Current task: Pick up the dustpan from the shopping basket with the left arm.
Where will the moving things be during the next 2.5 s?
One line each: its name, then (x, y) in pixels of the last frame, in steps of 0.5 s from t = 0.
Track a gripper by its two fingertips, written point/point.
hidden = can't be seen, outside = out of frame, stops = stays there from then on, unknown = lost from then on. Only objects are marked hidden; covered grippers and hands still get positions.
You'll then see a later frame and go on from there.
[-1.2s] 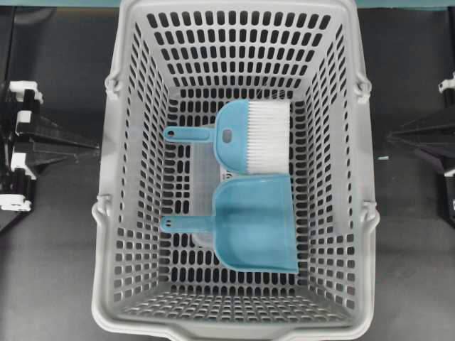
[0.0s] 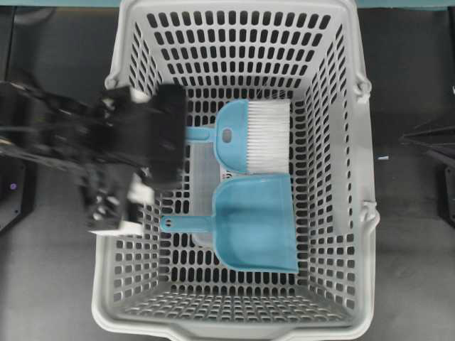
blue dustpan: (246, 223) (246, 223) (246, 223) (245, 224) (246, 206) (248, 188)
left gripper: (148, 126)/(135, 206) (196, 180)/(193, 256) (193, 199)/(192, 243) (191, 218)/(191, 229) (182, 199)/(182, 211) (174, 179)/(174, 192)
right gripper: (401, 136)/(401, 141) (407, 134)/(407, 139) (414, 133)/(414, 138) (414, 134)/(414, 139) (416, 135)/(416, 139) (418, 135)/(418, 140)

